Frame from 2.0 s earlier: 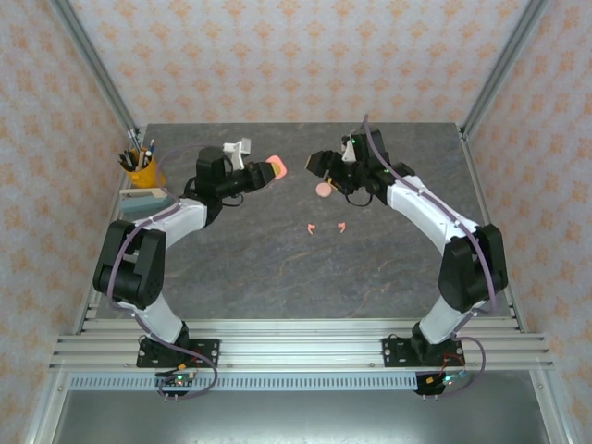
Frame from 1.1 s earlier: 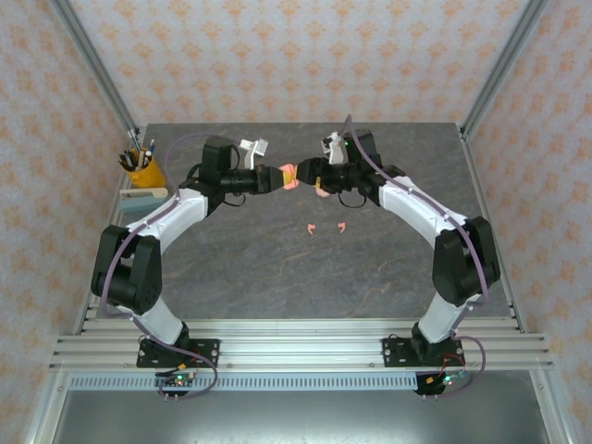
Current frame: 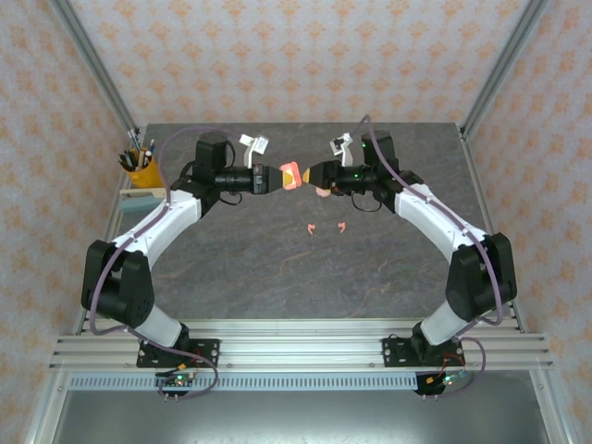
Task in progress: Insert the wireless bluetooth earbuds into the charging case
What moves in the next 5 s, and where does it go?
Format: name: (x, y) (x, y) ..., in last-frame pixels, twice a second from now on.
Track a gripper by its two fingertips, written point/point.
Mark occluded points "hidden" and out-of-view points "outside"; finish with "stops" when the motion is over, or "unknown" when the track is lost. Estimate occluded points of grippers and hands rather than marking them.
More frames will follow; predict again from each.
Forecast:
pink charging case: (290, 176) (293, 175) (294, 174) (294, 169) (298, 177) (302, 185) (299, 194) (293, 192) (296, 195) stops
robot's left gripper: (289, 179)/(291, 179) (293, 178)/(295, 178) (294, 177)/(296, 177) (291, 175)/(298, 175) (276, 152)/(286, 155) (286, 186)/(290, 185) (291, 194)/(291, 194) (292, 196)/(292, 196) (294, 202)/(294, 202) stops
robot's right gripper: (304, 179)/(311, 182) (300, 177)/(306, 180) (300, 179)/(302, 180) (302, 178)/(302, 178) (310, 172)/(310, 172) (313, 188)/(314, 188) (309, 196)/(309, 196) (303, 193)/(303, 193) (305, 195)/(305, 195) stops

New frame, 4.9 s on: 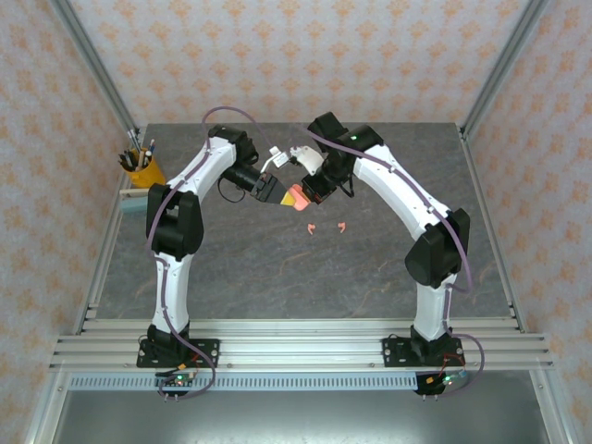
pink charging case: (299, 197) (299, 197) (298, 198) (297, 200) (294, 194) (292, 188) (291, 181) (300, 169) (309, 158) (314, 149) (297, 156)
robot's left gripper: (294, 204)/(294, 204) (295, 204)/(294, 204) (296, 204)/(296, 204) (296, 206)/(296, 205) (296, 206)/(296, 206) (296, 205)/(296, 205) (287, 182)/(286, 183) (305, 165)/(305, 167) (337, 174)/(341, 175) (313, 153)/(319, 157) (289, 181)/(294, 186)
robot's right gripper: (308, 197)/(309, 197) (308, 197)/(308, 197) (306, 196)/(306, 196) (306, 196)/(306, 196) (307, 196)/(307, 196) (307, 195)/(308, 194) (335, 152)/(355, 149) (354, 157)/(375, 161) (380, 147)/(404, 156) (389, 159)/(413, 170) (366, 182)/(386, 192)

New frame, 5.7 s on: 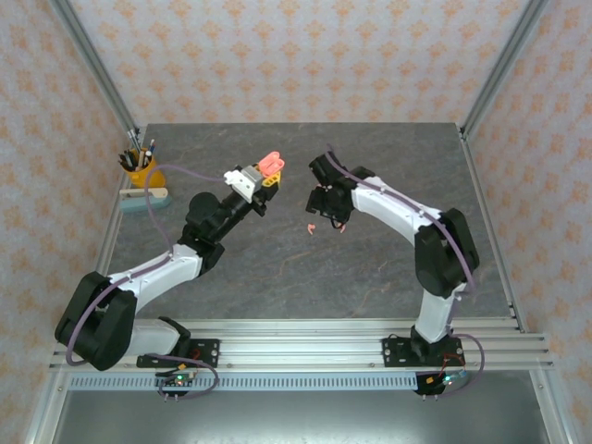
pink charging case: (271, 166) (264, 162) (262, 160) (262, 160) (262, 160) (262, 160) (262, 160) (262, 160) (264, 160) (269, 156) (278, 152)
robot's left gripper: (272, 167)/(278, 172) (264, 162)/(270, 166) (263, 161)/(269, 165) (263, 161)/(269, 165) (263, 161)/(269, 165) (263, 161)/(269, 165) (263, 161)/(269, 165) (263, 162)/(269, 166) (263, 163)/(269, 167) (268, 163)/(274, 168) (281, 154)/(286, 159)
robot's right gripper: (315, 209)/(333, 215) (303, 219)/(321, 221) (305, 224)/(321, 225) (305, 225)/(319, 226) (306, 225)/(318, 226) (304, 227)/(315, 228) (307, 227)/(316, 228) (308, 227)/(315, 228) (315, 215)/(322, 216) (326, 165)/(333, 168) (313, 119)/(320, 121)

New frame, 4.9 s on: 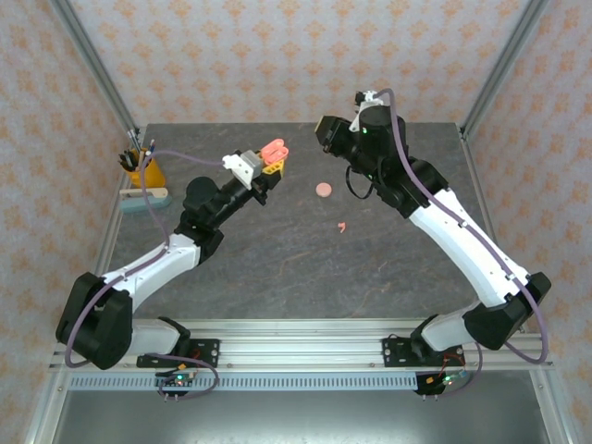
pink charging case: (274, 154) (282, 147) (284, 143) (284, 142) (284, 142) (284, 143) (286, 145) (287, 147) (283, 151) (277, 153) (273, 155)
robot's left gripper: (276, 155)/(282, 160) (286, 149)/(292, 154) (287, 142)/(292, 147) (287, 142)/(293, 147) (287, 143)/(293, 148) (286, 143)/(292, 148) (288, 146)/(293, 150) (289, 148)/(294, 152) (288, 149)/(293, 153) (278, 155)/(284, 159) (274, 160)/(280, 163)
robot's right gripper: (322, 123)/(329, 125) (293, 125)/(299, 126) (282, 128)/(288, 129) (280, 138)/(285, 139) (281, 139)/(286, 140) (279, 140)/(285, 140) (280, 144)/(287, 143) (276, 147)/(288, 146) (281, 147)/(295, 147) (316, 173)/(334, 178) (320, 226)/(339, 234)

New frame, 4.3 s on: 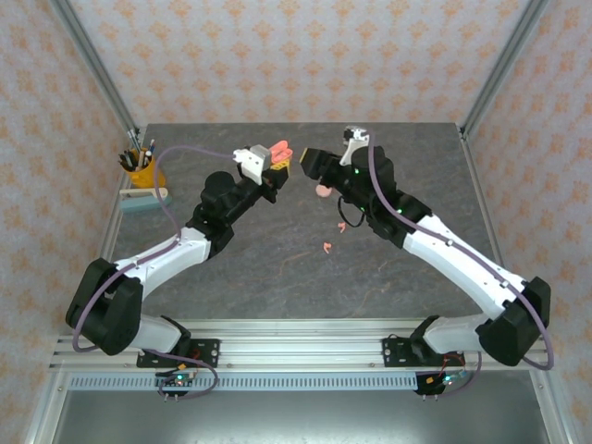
pink charging case: (280, 154) (274, 152) (273, 157) (273, 157) (273, 157) (273, 158) (274, 158) (274, 158) (279, 162) (296, 149) (299, 141)
robot's left gripper: (281, 156)/(287, 160) (274, 156)/(280, 160) (274, 160)/(280, 164) (274, 160)/(280, 164) (274, 160)/(280, 164) (275, 161)/(281, 165) (275, 161)/(281, 165) (275, 161)/(281, 165) (281, 164)/(287, 168) (298, 150)/(303, 156) (302, 140)/(307, 146)
robot's right gripper: (306, 152)/(324, 156) (320, 218)/(338, 226) (320, 235)/(338, 242) (319, 240)/(336, 245) (320, 243)/(334, 246) (322, 244)/(334, 246) (325, 245)/(333, 246) (325, 238)/(332, 239) (333, 185)/(341, 188) (324, 127)/(331, 129) (305, 123)/(311, 124)

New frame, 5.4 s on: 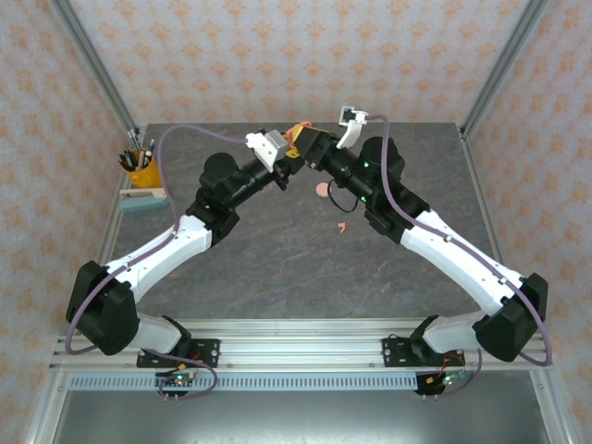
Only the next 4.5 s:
robot's left gripper: (302, 138)/(307, 144) (303, 139)/(308, 145) (303, 140)/(308, 145) (301, 139)/(307, 144) (300, 138)/(305, 143) (298, 138)/(304, 142) (297, 138)/(303, 143) (293, 141)/(300, 145) stops

